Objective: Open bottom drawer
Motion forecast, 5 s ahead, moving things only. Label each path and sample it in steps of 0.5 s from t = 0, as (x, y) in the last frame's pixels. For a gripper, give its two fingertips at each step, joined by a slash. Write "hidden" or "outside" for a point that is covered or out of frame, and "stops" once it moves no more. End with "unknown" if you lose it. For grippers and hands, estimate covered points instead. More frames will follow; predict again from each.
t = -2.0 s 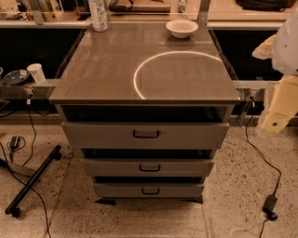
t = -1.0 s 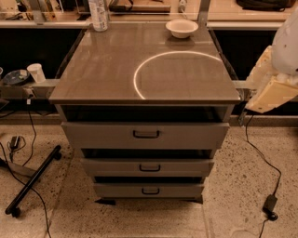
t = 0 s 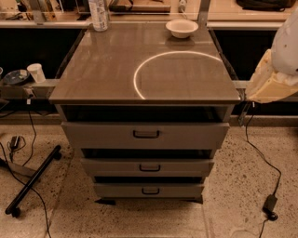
robot gripper with yellow fingers: (245, 93)/(247, 98) (249, 81)/(252, 115) (252, 70)/(257, 132) (252, 70)/(256, 149) (245, 92)/(244, 168) (238, 112)/(234, 183) (233, 126)/(229, 196) (231, 139)/(225, 209) (227, 151)/(222, 221) (225, 154)/(220, 224) (224, 165)/(215, 235)

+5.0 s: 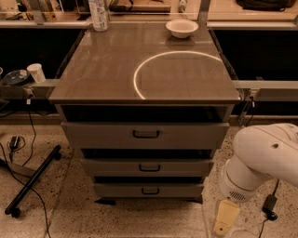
robot gripper with yellow fingers: (224, 165)/(215, 235) (219, 183)/(210, 236) (217, 190)/(209, 236) (217, 190)/(211, 236) (208, 193)/(214, 236) (210, 193)/(213, 236) (217, 192)/(210, 236) (222, 191)/(209, 236) (222, 192)/(207, 236) (221, 189)/(199, 236) (221, 189)/(196, 236)

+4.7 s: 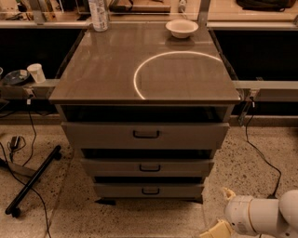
robot gripper with yellow fingers: (222, 189)/(197, 236) (220, 190)/(195, 236) (213, 188)/(189, 232) (205, 187)/(183, 226) (200, 189)/(179, 228) (193, 191)/(173, 227) (187, 192)/(166, 227) (182, 193)/(162, 227) (181, 198)/(162, 233) (181, 202)/(161, 236) (180, 203)/(159, 236)

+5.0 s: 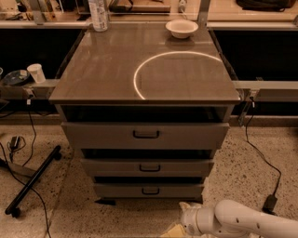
robot gripper with yellow fingers: (180, 203)/(159, 236) (178, 212)/(158, 236) (176, 216)/(156, 236) (175, 218)/(154, 236) (173, 215)/(152, 236) (170, 206)/(150, 232) (169, 199)/(149, 224) (170, 198)/(148, 221) (171, 195)/(148, 217) (172, 192)/(148, 214) (172, 189)/(148, 210)

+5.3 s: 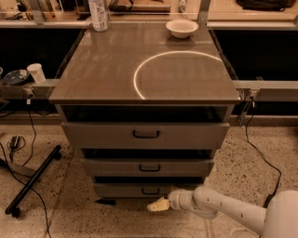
robot gripper with yellow fingers: (171, 187)/(148, 208) (170, 185)/(149, 208) (168, 183)/(150, 208) (167, 181)/(151, 207) (169, 178)/(152, 204) (170, 177)/(152, 202) (170, 176)/(151, 198) (168, 178)/(149, 202) (168, 177)/(148, 203) (167, 177)/(147, 204) (167, 178)/(145, 206)

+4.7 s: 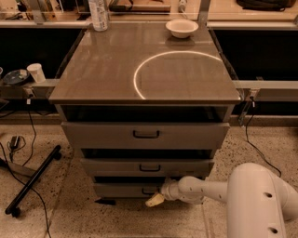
grey drawer with black handle: (149, 189) (149, 189) (149, 190) (149, 193) (149, 194) (149, 195) (149, 195) (149, 196) stops
robot gripper with yellow fingers: (167, 177)/(146, 205) (166, 178)/(145, 206) (164, 179)/(145, 203) (157, 185)/(149, 198) (155, 187)/(150, 197) (154, 188)/(150, 197) (154, 189)/(149, 198) (154, 190)/(150, 199) (155, 193)/(151, 201) stops

